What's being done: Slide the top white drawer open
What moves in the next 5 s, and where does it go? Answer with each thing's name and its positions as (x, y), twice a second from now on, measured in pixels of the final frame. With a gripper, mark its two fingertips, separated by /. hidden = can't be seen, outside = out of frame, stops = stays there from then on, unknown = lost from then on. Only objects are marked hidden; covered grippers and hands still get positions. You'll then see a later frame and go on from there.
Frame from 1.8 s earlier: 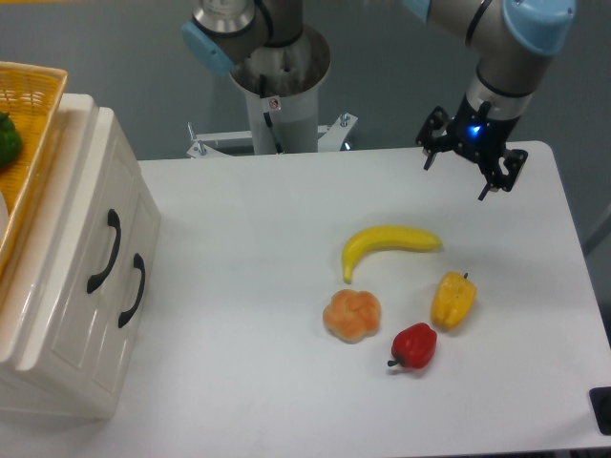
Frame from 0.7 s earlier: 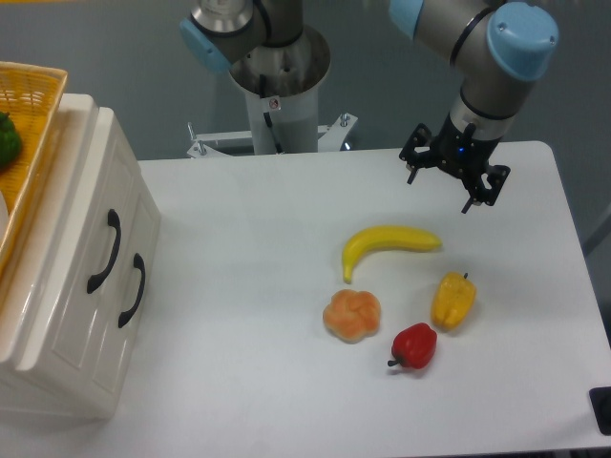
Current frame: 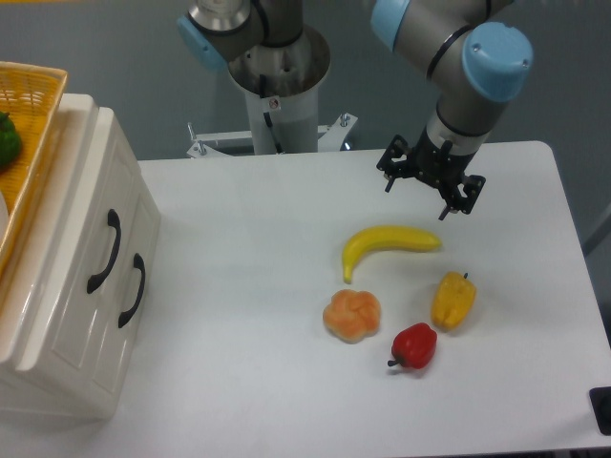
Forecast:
gripper: (439, 213)/(390, 189) (416, 212)/(366, 187) (368, 217)/(315, 203) (321, 232)/(266, 221) (278, 245)/(222, 239) (233, 250)/(176, 239) (208, 258)/(150, 246) (181, 263)/(122, 248) (170, 264)/(111, 248) stops

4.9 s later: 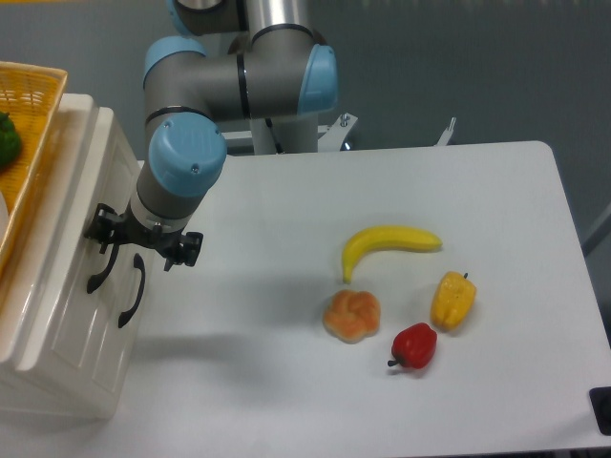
top white drawer: (29, 251) (27, 251) (26, 250) (27, 250) (35, 251) (46, 253) (64, 255) (83, 257) (99, 258) (111, 259) (122, 260)
gripper: (165, 264)/(107, 248) (165, 264)/(107, 248) (161, 264)/(104, 248) (168, 265)/(111, 249) (180, 267)/(123, 252) (189, 269)/(132, 255) (210, 272)/(153, 261) (233, 275)/(177, 264) (248, 277)/(191, 265) (266, 276)/(210, 265) (277, 276)/(221, 267)

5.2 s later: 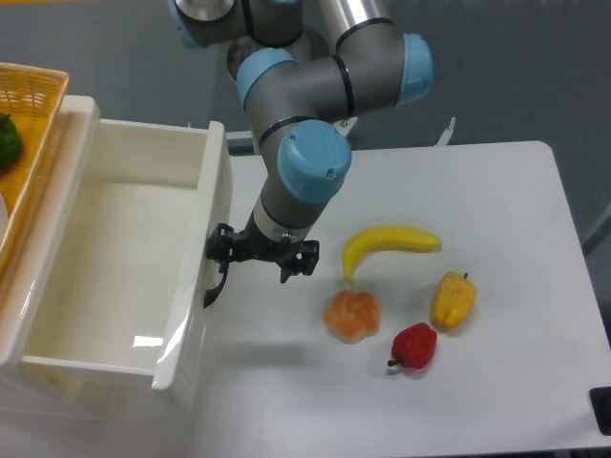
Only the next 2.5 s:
gripper: (280, 276)/(224, 267) (286, 277)/(231, 268) (287, 277)/(232, 268) (300, 277)/(244, 268) (328, 276)/(272, 260) (352, 270)/(299, 249)

